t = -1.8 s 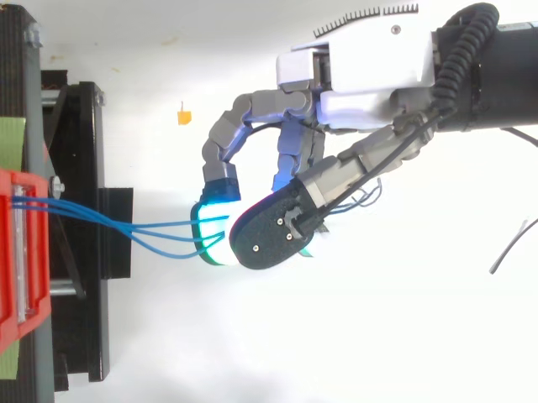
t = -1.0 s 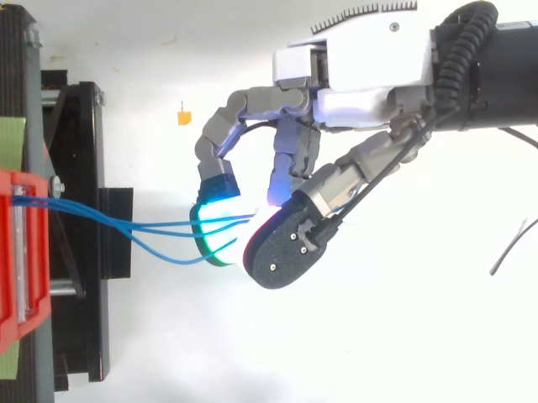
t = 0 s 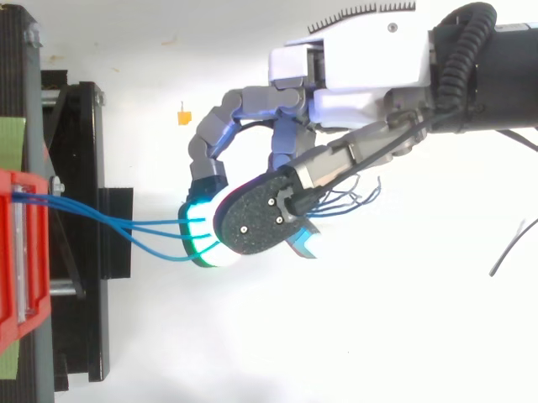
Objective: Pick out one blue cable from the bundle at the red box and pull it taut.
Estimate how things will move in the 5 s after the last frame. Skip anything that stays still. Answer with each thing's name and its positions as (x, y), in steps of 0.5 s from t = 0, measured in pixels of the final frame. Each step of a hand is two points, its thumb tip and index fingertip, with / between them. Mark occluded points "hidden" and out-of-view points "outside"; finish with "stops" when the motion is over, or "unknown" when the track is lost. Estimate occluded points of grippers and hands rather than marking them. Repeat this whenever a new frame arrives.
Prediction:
blue cable: (215, 220) (215, 218) (216, 220) (217, 222) (217, 225) (216, 228) (213, 230) (212, 230) (212, 233) (212, 235) (213, 238)
blue cable: (202, 237) (202, 236) (202, 236) (202, 236) (202, 238) (201, 241) (199, 249) (198, 254) (195, 266) (193, 277) (194, 279)
blue cable: (198, 254) (197, 254) (196, 261) (195, 269) (195, 269) (194, 262) (191, 268) (189, 277) (188, 289) (188, 299) (189, 297)
five-fingered robot hand: (221, 233)/(211, 260) (226, 256)/(206, 259) (233, 268)/(209, 260) (239, 281)/(212, 261) (250, 294)/(209, 262) (250, 290)/(197, 263) (231, 269)/(194, 264) (232, 276)/(195, 266) (238, 289)/(198, 267) (245, 299)/(201, 270) (246, 302)/(198, 273)

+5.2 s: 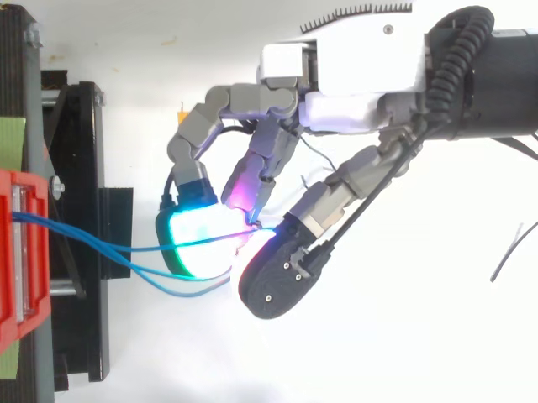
blue cable: (190, 295) (190, 296) (190, 295) (190, 293) (190, 291) (189, 288) (188, 287) (185, 293) (177, 300) (163, 298) (140, 289)
five-fingered robot hand: (247, 303)/(197, 275) (243, 300)/(186, 275) (244, 302)/(191, 276) (246, 306)/(187, 278) (244, 306)/(179, 279) (240, 303)/(171, 278) (240, 302)/(167, 278) (232, 291)/(165, 278) (219, 273)/(165, 277) (215, 266)/(166, 277) (211, 266)/(169, 276)

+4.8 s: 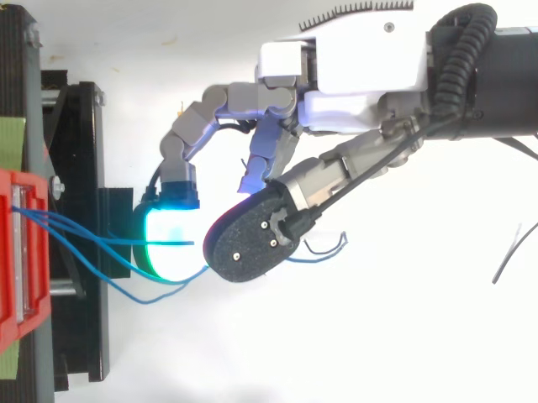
blue cable: (212, 243) (215, 242) (215, 243) (216, 244) (217, 245) (217, 234) (218, 215) (220, 200) (222, 193) (222, 189) (221, 179)
blue cable: (190, 279) (193, 278) (193, 276) (194, 278) (195, 280) (194, 273) (193, 258) (187, 242) (175, 225) (172, 223) (161, 210)
blue cable: (148, 296) (128, 280) (126, 277) (127, 280) (127, 283) (130, 273) (133, 256) (134, 241) (134, 232) (134, 230) (134, 223)
five-fingered robot hand: (211, 262)/(166, 276) (210, 272)/(173, 275) (215, 272)/(176, 274) (214, 275)/(179, 274) (213, 278)/(183, 275) (215, 266)/(188, 263) (219, 246)/(193, 241) (229, 229)/(204, 223) (248, 217)/(221, 211) (243, 214)/(217, 206) (246, 200)/(220, 193)

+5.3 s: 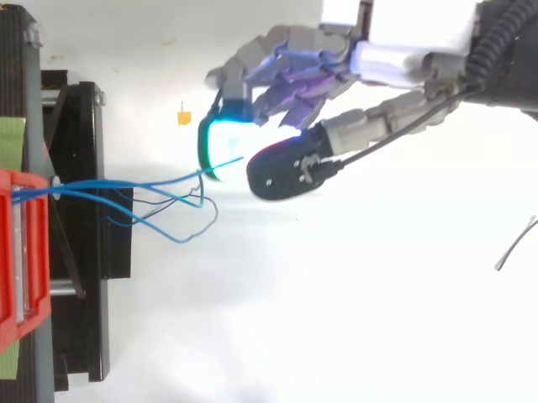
blue cable: (219, 166) (212, 132) (225, 260) (224, 280) (224, 292) stops
blue cable: (146, 191) (148, 144) (171, 244) (179, 262) (183, 273) stops
blue cable: (134, 215) (138, 185) (141, 250) (141, 259) (141, 264) stops
five-fingered robot hand: (250, 181)/(225, 176) (295, 119)/(276, 109) (337, 292)/(303, 264) (347, 324)/(310, 295) (352, 345)/(314, 316) stops

